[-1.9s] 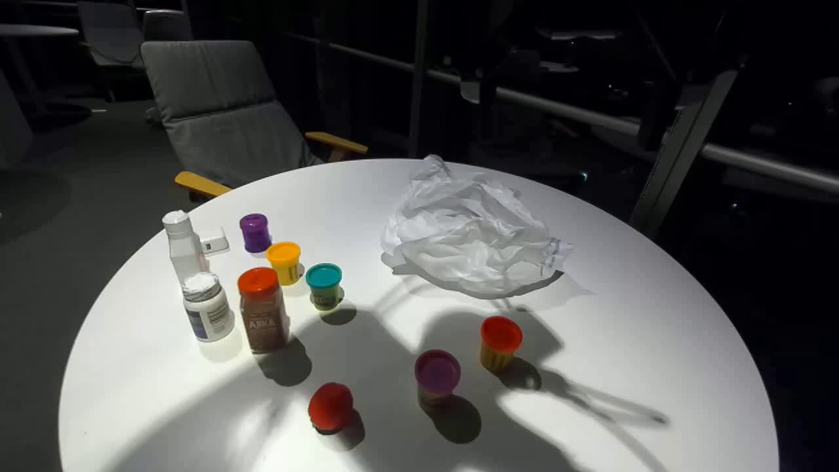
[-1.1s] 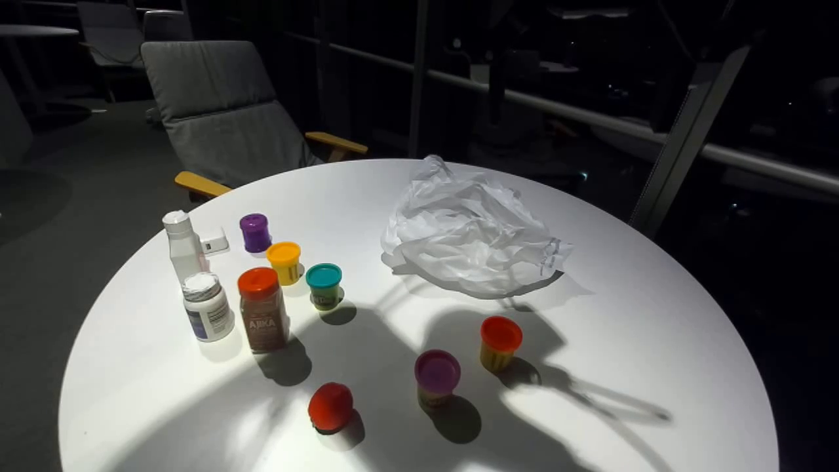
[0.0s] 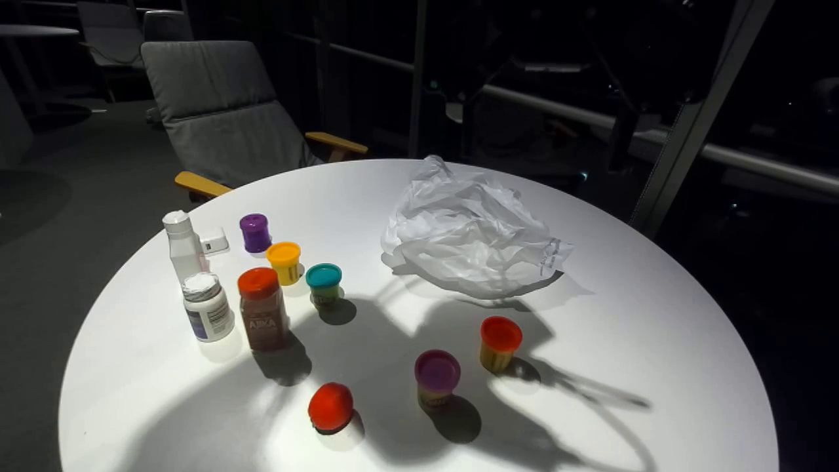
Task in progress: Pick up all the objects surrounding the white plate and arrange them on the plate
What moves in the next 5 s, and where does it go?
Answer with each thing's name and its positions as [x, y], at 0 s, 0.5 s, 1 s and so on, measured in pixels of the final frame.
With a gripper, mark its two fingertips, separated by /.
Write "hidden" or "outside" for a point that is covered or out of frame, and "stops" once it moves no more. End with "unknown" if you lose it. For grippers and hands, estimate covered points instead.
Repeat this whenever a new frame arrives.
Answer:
yellow tub with red-orange lid: [499, 342] [499, 342] [499, 342] [498, 342] [506, 319] [521, 237] [503, 155] hidden hidden hidden hidden
gripper: [610, 168]/[479, 157] [544, 268]/[458, 246] [536, 335]/[468, 308] [532, 346]/[479, 324] [520, 346]/[485, 329] [563, 214]/[523, 208] [527, 146]/[496, 149] [501, 222]/[474, 222] [504, 228]/[467, 228] [490, 225]/[449, 222] [464, 271]/[425, 260]

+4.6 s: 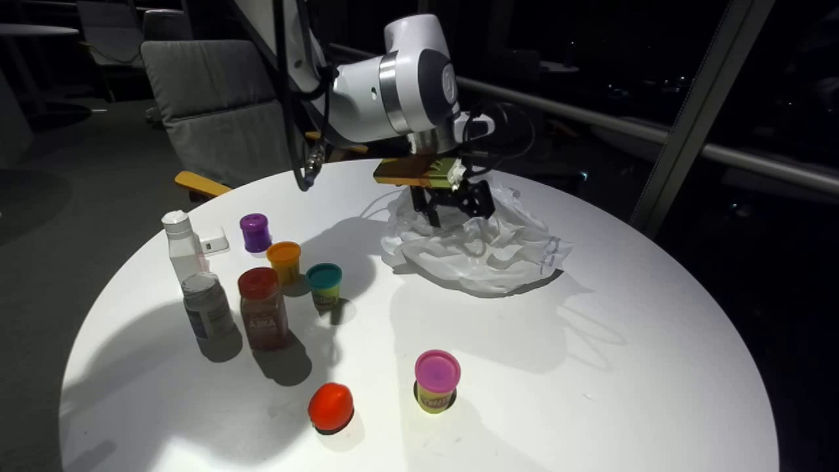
yellow tub with pink lid: [437, 380] [437, 380] [437, 380] [437, 380] [437, 380] [437, 380] [437, 380] [437, 380] [438, 381] [449, 384] [476, 292]
white plastic bag: [472, 233] [469, 246] [466, 259] [464, 269] stops
gripper: [481, 235]/[440, 230] [465, 276]/[425, 264] [474, 304]/[431, 288] [474, 323]/[427, 303] [526, 229]/[470, 219] [487, 223]/[432, 206] [463, 327]/[408, 293] [466, 377]/[401, 344] [466, 395]/[395, 367] [473, 392]/[429, 378] [506, 359]/[464, 346]

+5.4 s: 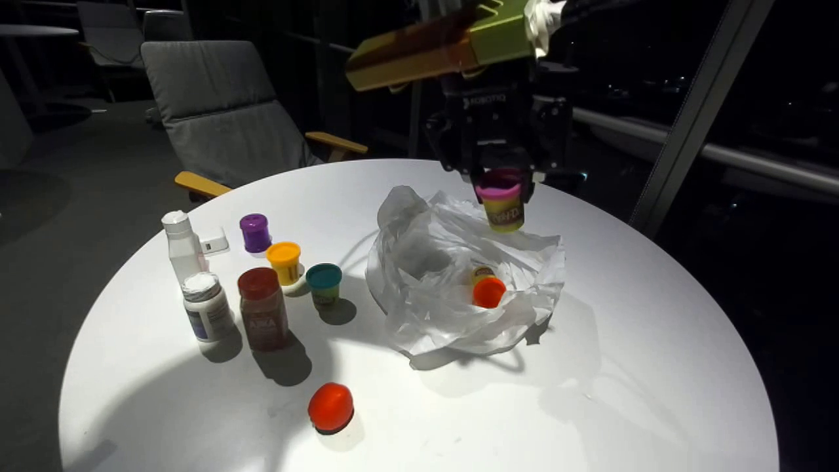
yellow tub with pink lid: [501, 201] [490, 240] [480, 280] [476, 296] stops
red toy strawberry: [330, 406] [330, 406] [330, 406] [330, 406] [330, 406] [330, 406] [331, 407] [338, 403] [376, 357] [469, 192] [462, 182]
gripper: [530, 204]/[489, 203] [494, 261]/[463, 253] [494, 296]/[461, 286] [498, 251]/[441, 232] [389, 302]/[352, 262] [360, 387]/[340, 333] [325, 431]/[322, 367] [325, 433]/[326, 394] [376, 393]/[369, 363] [500, 188]/[476, 181] [470, 200]/[448, 191]

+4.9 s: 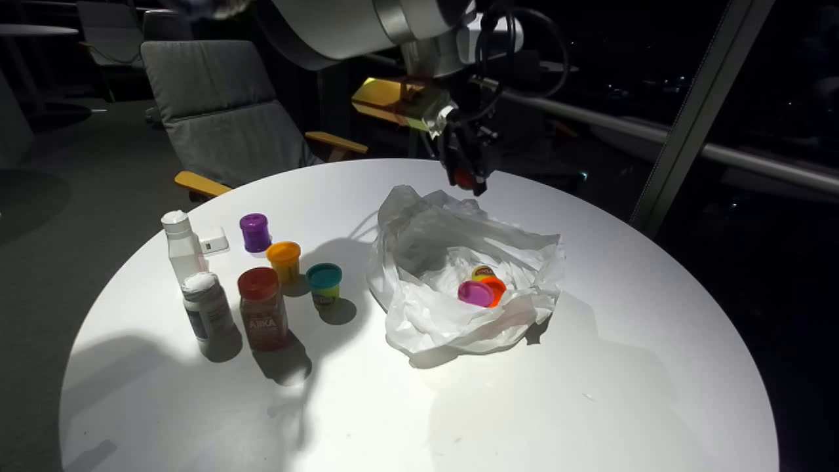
red toy strawberry: [464, 177] [450, 212] [461, 265] stops
yellow tub with teal lid: [324, 286] [324, 286] [324, 286] [324, 286] [324, 286] [324, 286] [324, 286] [324, 286] [341, 289] [385, 268] [434, 242]
gripper: [480, 193]/[457, 184] [463, 228]/[439, 219] [485, 195]/[438, 187] [392, 135]/[350, 128] [347, 201]/[316, 187] [344, 270]/[318, 248] [329, 288]/[306, 263] [325, 303]/[309, 286] [342, 305]/[329, 294] [389, 250]/[372, 244] [495, 184]/[474, 179]

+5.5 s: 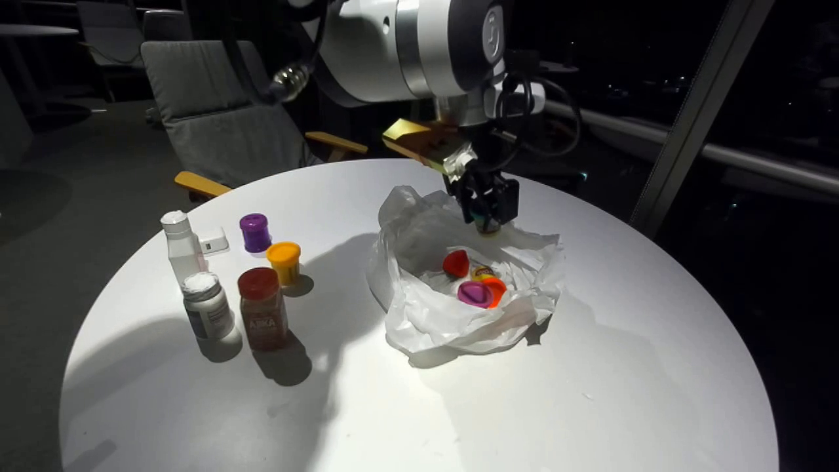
yellow tub with teal lid: [485, 215] [484, 235] [482, 254] stops
yellow tub with amber lid: [285, 262] [285, 262] [285, 262] [285, 262] [285, 262] [285, 262] [285, 262] [285, 264] [303, 243] [397, 199] [437, 242]
gripper: [491, 233]/[473, 223] [483, 260]/[464, 249] [479, 196]/[439, 186] [371, 129]/[333, 123] [316, 173]/[283, 159] [306, 240]/[278, 219] [291, 272]/[262, 251] [298, 269]/[276, 254] [309, 252]/[291, 242] [422, 186]/[397, 182] [460, 247]/[432, 240]

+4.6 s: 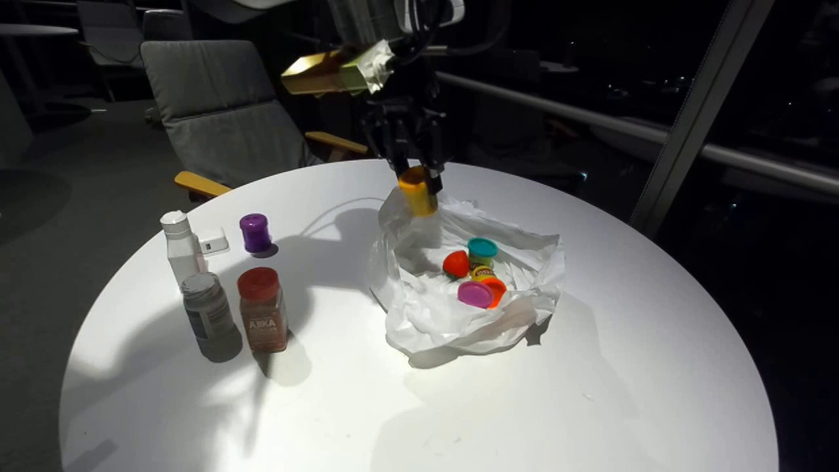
yellow tub with amber lid: [418, 190] [441, 252] [443, 268] stops
purple tub: [256, 233] [256, 233] [256, 233] [256, 233] [256, 233] [256, 233] [255, 233] [277, 221] [340, 187] [410, 210] [445, 232]
gripper: [437, 192]/[411, 188] [460, 256]/[432, 249] [463, 264]/[428, 256] [409, 177]/[365, 177] [310, 177]/[266, 175] [278, 207]/[233, 202] [272, 229]/[229, 225] [285, 225]/[261, 224] [356, 182]/[334, 182] [434, 210]/[413, 206] [461, 234]/[441, 226]

